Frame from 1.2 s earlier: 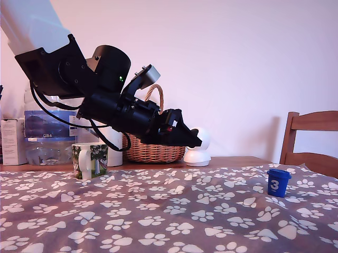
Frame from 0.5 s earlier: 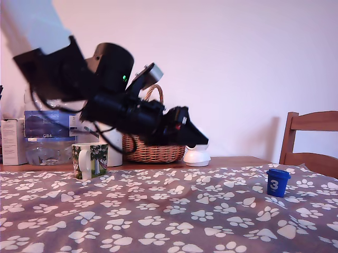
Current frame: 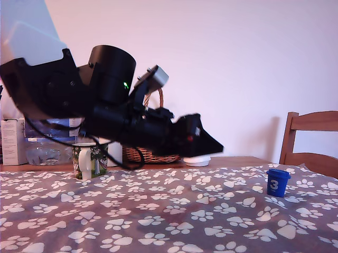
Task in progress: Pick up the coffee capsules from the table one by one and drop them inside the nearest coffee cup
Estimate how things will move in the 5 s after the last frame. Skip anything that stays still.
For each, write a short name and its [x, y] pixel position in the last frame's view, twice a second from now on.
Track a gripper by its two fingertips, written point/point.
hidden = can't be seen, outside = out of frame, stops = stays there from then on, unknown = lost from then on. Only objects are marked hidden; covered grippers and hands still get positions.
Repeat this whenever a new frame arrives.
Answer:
blue coffee capsule marked 3: [278, 183] [278, 183] [278, 183] [278, 183] [278, 183] [278, 183] [278, 183] [278, 183] hidden hidden [282, 174]
gripper: [202, 149]/[222, 147] [222, 162]/[247, 161] [225, 166]/[253, 168] [224, 166]/[253, 169] [238, 162]/[268, 164] [249, 171]/[279, 174] [261, 183]/[292, 187] [271, 187]/[302, 191] [275, 192]/[297, 195] [280, 189]/[293, 191] [280, 188]/[293, 190]

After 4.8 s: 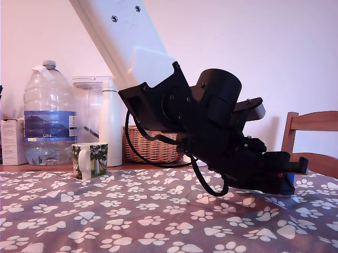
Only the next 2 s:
blue coffee capsule marked 3: [283, 181] [280, 165] [251, 138] [208, 124] [165, 110]
gripper: [280, 189]/[293, 191] [279, 177]/[292, 178] [250, 148]/[262, 148] [213, 123]/[224, 122] [162, 121]/[173, 120]

